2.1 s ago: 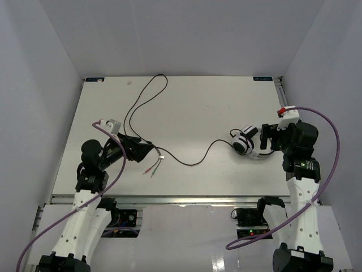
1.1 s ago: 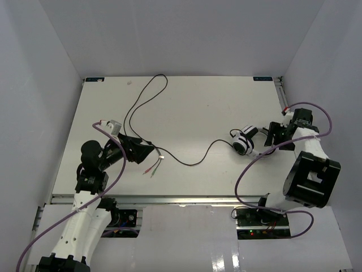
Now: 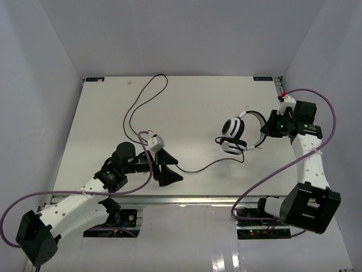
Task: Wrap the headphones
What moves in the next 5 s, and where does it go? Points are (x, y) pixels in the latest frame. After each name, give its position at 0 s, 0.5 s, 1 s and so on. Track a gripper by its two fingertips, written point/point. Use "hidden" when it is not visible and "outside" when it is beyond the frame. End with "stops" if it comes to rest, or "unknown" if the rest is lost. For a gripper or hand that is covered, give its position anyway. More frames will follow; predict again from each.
white and black headphones: (240, 133) (237, 133) (236, 129) (236, 126) (226, 154) (222, 171) (225, 151) (225, 132) (231, 114) (236, 103) (238, 101)
black headphone cable: (162, 128) (162, 131) (162, 131) (161, 131) (156, 128) (158, 125) (166, 124) (171, 122) (181, 128) (187, 131) (191, 131)
robot's left gripper: (179, 163)/(183, 178) (195, 171)/(199, 190) (200, 165)/(204, 182) (194, 171)/(195, 172) (191, 158)/(191, 158) (196, 134)/(196, 134) (205, 140)/(205, 140) (223, 142)/(224, 142) (233, 149)/(239, 151) (228, 171)/(235, 178) (207, 161)/(216, 171)
robot's right gripper: (261, 130)/(262, 130) (257, 122)/(258, 122) (254, 114)/(254, 114) (255, 108)/(256, 108) (234, 134)/(235, 133) (233, 148)/(233, 147) (244, 130)/(245, 130) (248, 113)/(249, 113) (257, 107)/(258, 107) (257, 105)/(257, 106) (256, 103)/(256, 103)

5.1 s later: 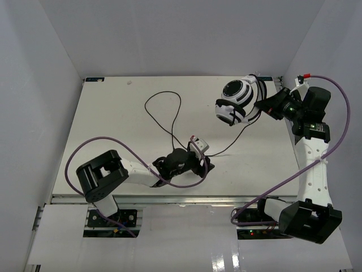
white and black headphones: (239, 100) (239, 101) (240, 102) (243, 100) (243, 103) (241, 117) (232, 145) (226, 131) (223, 118) (226, 104) (231, 97)
black headphone cable: (192, 130) (192, 130) (193, 129) (200, 134) (194, 132) (188, 132) (188, 134) (189, 137) (194, 140) (202, 140) (207, 138)
robot's left gripper: (205, 155)/(215, 166) (210, 152)/(217, 166) (217, 157)/(217, 157) (219, 171)/(219, 171) (186, 154)/(186, 154) (179, 147)/(179, 147) (190, 119)/(190, 119) (215, 135)/(215, 135) (238, 144)/(241, 145) (237, 166)/(244, 174) (206, 161)/(214, 173)
robot's right gripper: (255, 103)/(256, 103) (257, 101)/(258, 101) (258, 101)/(259, 102) (264, 101)/(265, 101) (264, 101)/(264, 102) (264, 104)/(264, 104) (250, 126)/(251, 126) (244, 111)/(245, 111) (241, 108)/(242, 107) (245, 101)/(246, 101) (249, 97)/(249, 97)

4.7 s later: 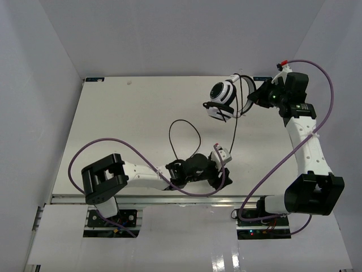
white and black headphones: (228, 97) (233, 97) (234, 98) (234, 102) (234, 116) (234, 139) (231, 139) (224, 123) (221, 116) (226, 107) (226, 102)
black headphone cable: (206, 139) (208, 138) (208, 136) (206, 135) (201, 137) (195, 138) (193, 142) (196, 149) (200, 150) (206, 146) (214, 137)
robot's left gripper: (225, 169)/(232, 180) (201, 160)/(205, 166) (192, 152)/(200, 164) (204, 154)/(204, 154) (194, 152)/(194, 152) (182, 125)/(182, 125) (207, 105)/(207, 105) (222, 131)/(222, 131) (236, 130)/(237, 130) (229, 156)/(241, 165) (197, 168)/(207, 184)
robot's right gripper: (248, 96)/(249, 96) (250, 96)/(250, 96) (251, 94)/(251, 94) (251, 95)/(251, 95) (251, 102)/(251, 102) (252, 118)/(253, 117) (241, 126)/(242, 126) (243, 113)/(244, 113) (241, 111)/(242, 111) (247, 104)/(248, 105) (248, 101)/(249, 101)

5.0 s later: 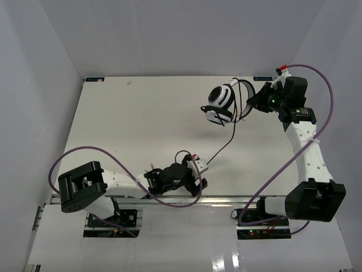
white and black headphones: (226, 102) (228, 101) (228, 105) (223, 124) (219, 134) (219, 127) (219, 120) (223, 105) (229, 101) (229, 103) (228, 104)
black headphone cable: (214, 137) (214, 136) (213, 136) (206, 139) (202, 137) (203, 141) (206, 142) (217, 139) (230, 132) stops
robot's left gripper: (197, 168)/(207, 184) (201, 158)/(210, 174) (196, 160)/(196, 160) (195, 145)/(195, 145) (193, 119)/(193, 119) (207, 128)/(207, 128) (227, 124)/(230, 122) (242, 158)/(248, 159) (211, 170)/(216, 176) (205, 162)/(212, 172) (220, 179)/(222, 190)
robot's right gripper: (248, 101)/(249, 101) (247, 98)/(248, 98) (249, 99)/(250, 100) (234, 109)/(235, 109) (234, 125)/(235, 124) (240, 110)/(241, 110) (246, 108)/(247, 108) (247, 99)/(248, 99) (252, 98)/(252, 98) (249, 98)/(250, 99) (248, 99)/(249, 99)

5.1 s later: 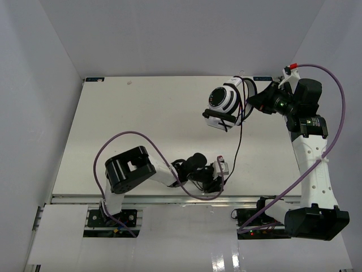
white and black headphones: (228, 104) (227, 105) (227, 128) (230, 143) (223, 129) (219, 122) (217, 125) (213, 128) (209, 130) stops
black headphone cable: (233, 130) (231, 129) (222, 129) (217, 127) (221, 127) (220, 126) (218, 129) (214, 132) (211, 134) stops
robot's left gripper: (222, 182)/(223, 190) (213, 175)/(213, 175) (186, 143)/(186, 143) (190, 110)/(190, 110) (219, 127)/(219, 127) (229, 138)/(229, 138) (225, 143)/(231, 143) (209, 153)/(218, 152) (194, 155)/(204, 156) (172, 148)/(187, 155) (156, 158)/(171, 168)
robot's right gripper: (248, 99)/(248, 99) (248, 100)/(248, 100) (244, 110)/(244, 110) (247, 128)/(248, 127) (247, 114)/(247, 114) (248, 107)/(249, 107) (242, 119)/(243, 119) (231, 130)/(232, 130) (224, 128)/(231, 130) (232, 125)/(249, 124) (253, 138)/(273, 135)

